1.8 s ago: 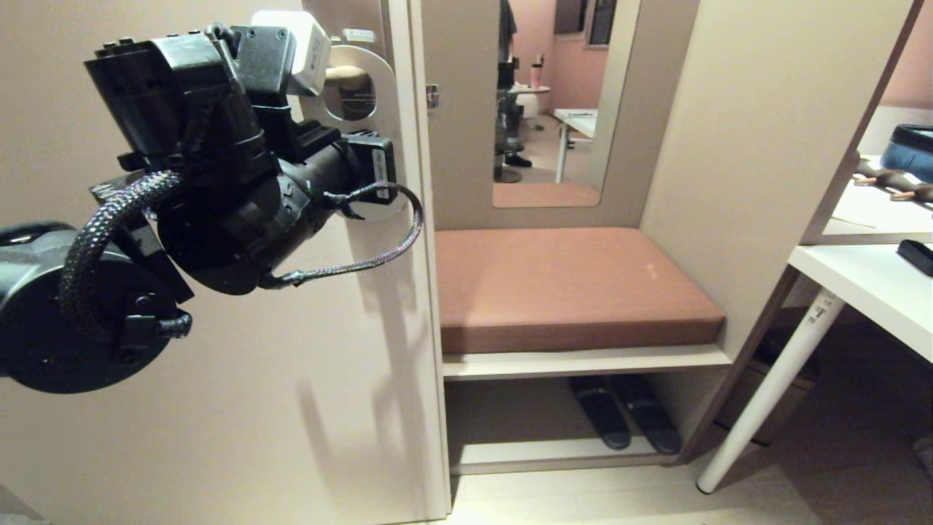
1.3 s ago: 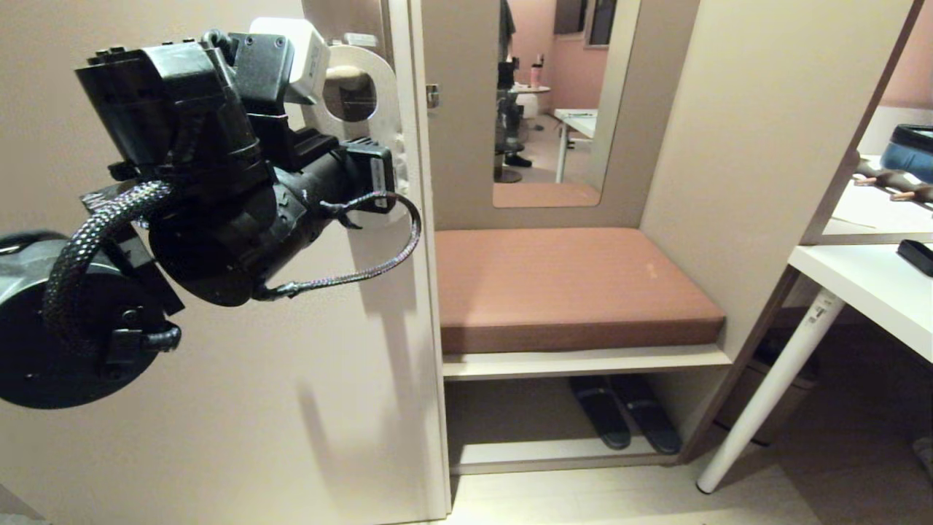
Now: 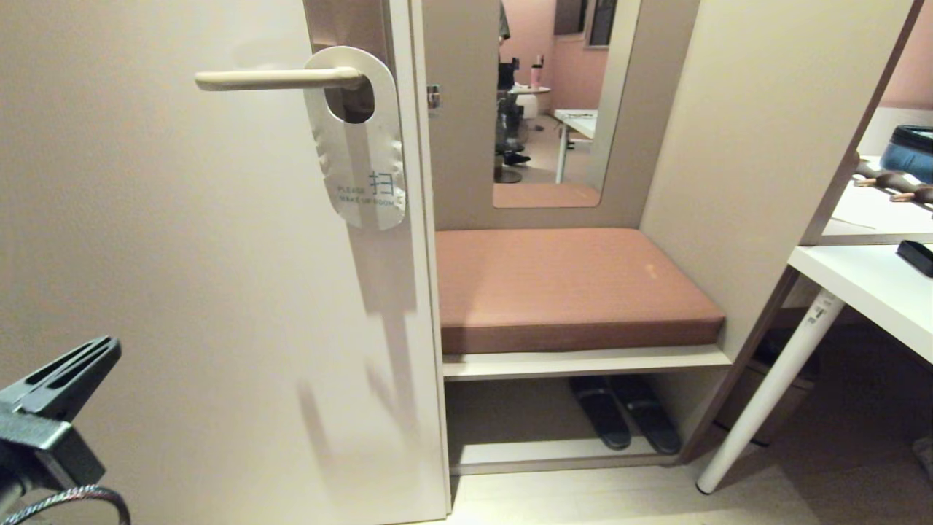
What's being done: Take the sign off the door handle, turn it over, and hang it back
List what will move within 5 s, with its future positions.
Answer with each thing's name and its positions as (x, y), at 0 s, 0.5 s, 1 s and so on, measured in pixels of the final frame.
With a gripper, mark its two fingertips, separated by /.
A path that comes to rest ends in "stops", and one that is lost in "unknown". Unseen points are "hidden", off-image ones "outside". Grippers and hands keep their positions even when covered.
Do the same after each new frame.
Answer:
white door hanger sign: (357, 139) (357, 139) (357, 139) (357, 139) (357, 139) (357, 139) (357, 139) (368, 139) (421, 140) (491, 140) (509, 140)
robot's left gripper: (112, 345)/(114, 346) (16, 436)/(19, 436) outside outside outside stops

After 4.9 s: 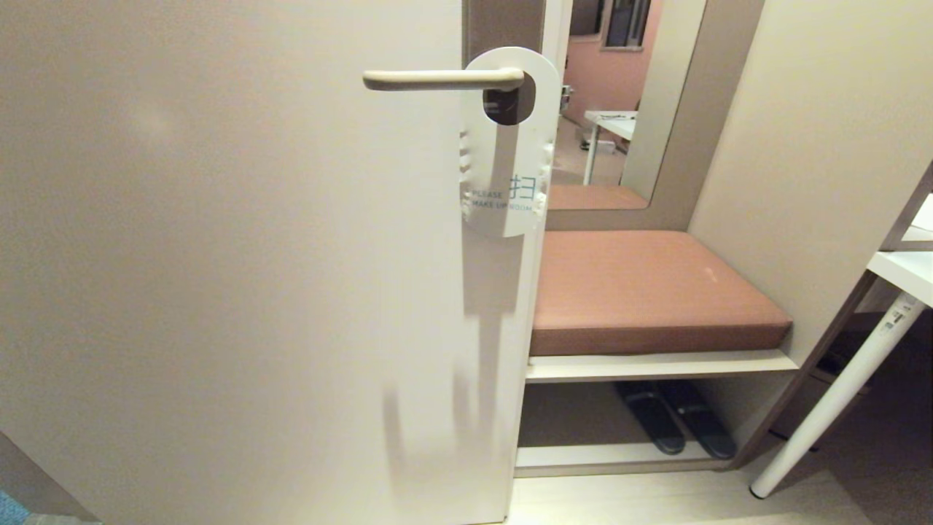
robot's right gripper: outside outside outside outside outside outside (928, 165)/(929, 165) (858, 125)/(858, 125) (735, 159)/(734, 158) (653, 153)/(653, 152) (607, 157)/(607, 157)

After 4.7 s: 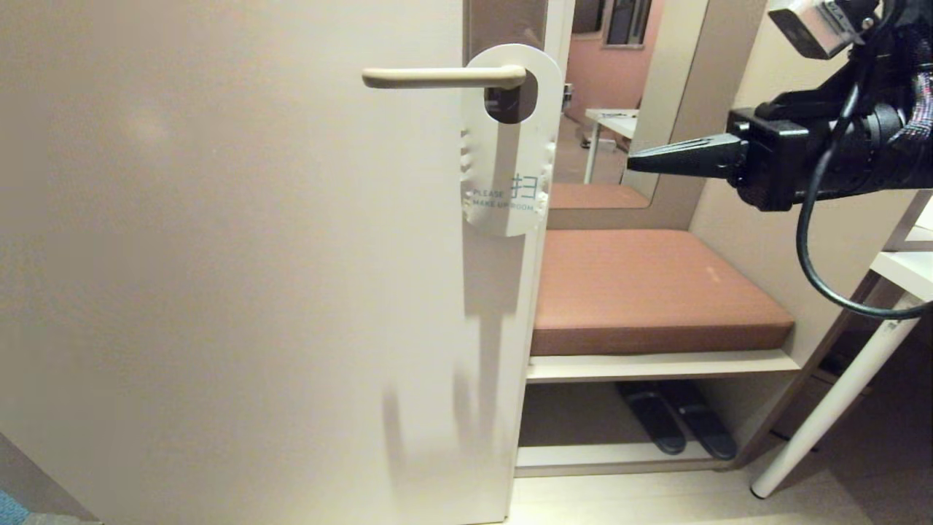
robot's right gripper: (629, 155)/(629, 155) (597, 159)/(597, 157) (591, 174)/(592, 156) (580, 185)/(582, 161) (542, 163)/(548, 138) (529, 157)/(537, 135) (518, 146)/(526, 133) (506, 155)/(515, 141) (503, 153)/(512, 136) (500, 159)/(509, 142) (495, 161)/(506, 144)

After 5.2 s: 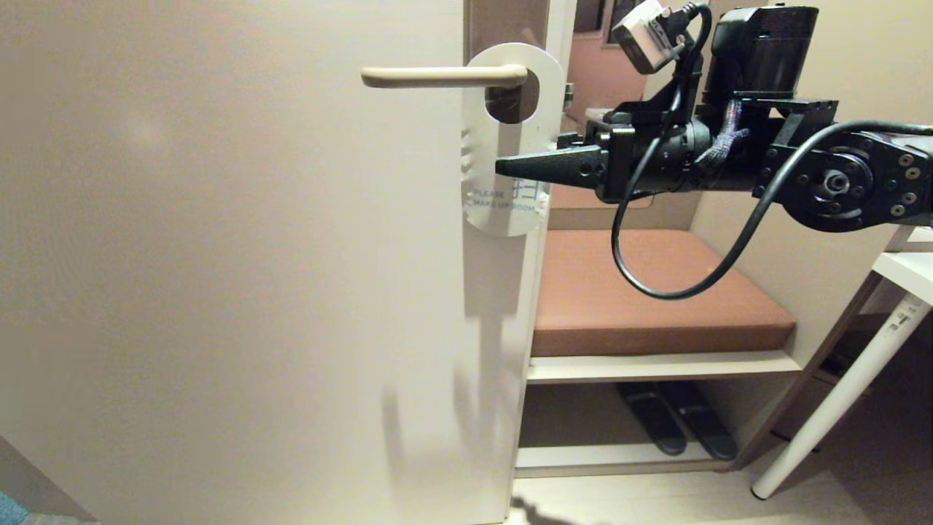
white door hanger sign: (509, 140) (507, 144) (505, 148) (509, 146) (519, 143) (519, 129) (513, 127) (509, 124) (501, 125) (487, 120) (469, 116)
robot's right gripper: (494, 159)/(505, 142) (497, 157)/(503, 147) (505, 165)/(505, 164) (512, 164)/(512, 164) (522, 158)/(522, 158) (526, 155)/(527, 154) (516, 147)/(517, 146) (513, 143)/(514, 142) (498, 142)/(500, 141) (489, 144)/(491, 144) (468, 136)/(470, 135)

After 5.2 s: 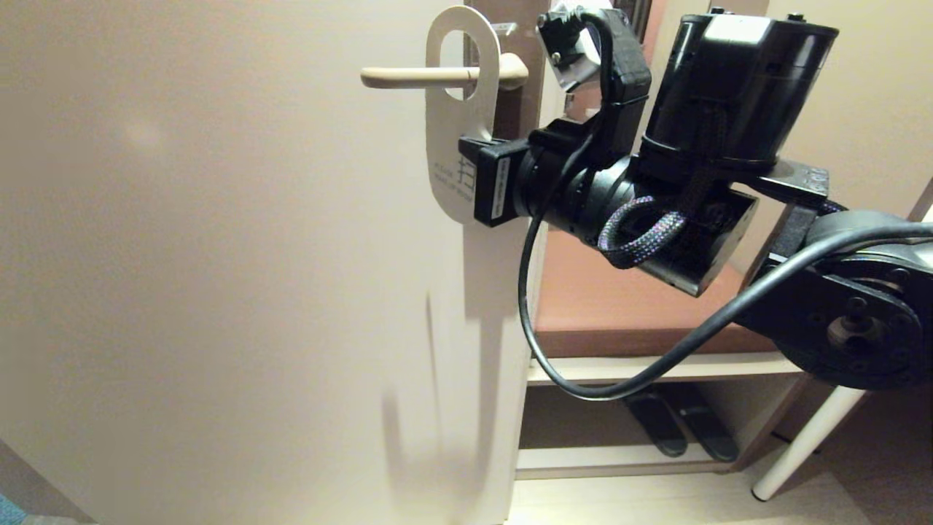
white door hanger sign: (462, 115) (440, 112) (413, 112) (402, 118) (394, 125) (390, 122) (386, 120) (374, 135) (370, 140) (432, 165) (561, 211)
robot's right gripper: (459, 137)/(461, 136) (436, 134)/(438, 134) (414, 125)/(416, 124) (397, 129)/(399, 129) (394, 133)/(396, 133) (401, 130)/(403, 130) (392, 127)/(394, 126) (371, 143)/(373, 143) (371, 147)/(373, 147) (432, 164)/(434, 164) (550, 218)/(552, 217)

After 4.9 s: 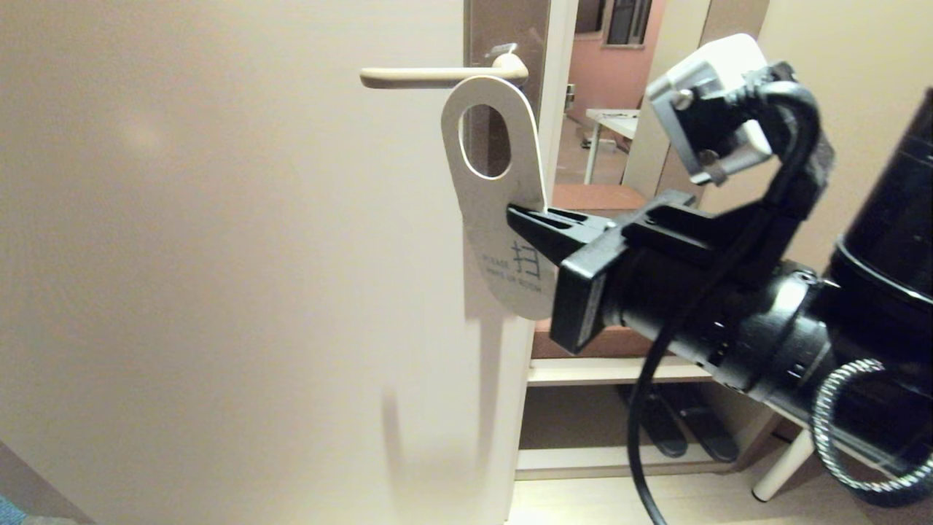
white door hanger sign: (500, 198) (727, 246) (878, 369) (918, 462) (916, 492) (918, 496) stops
robot's right gripper: (507, 203)/(509, 202) (728, 251)/(730, 250) (891, 378)/(893, 378) outside outside outside outside stops

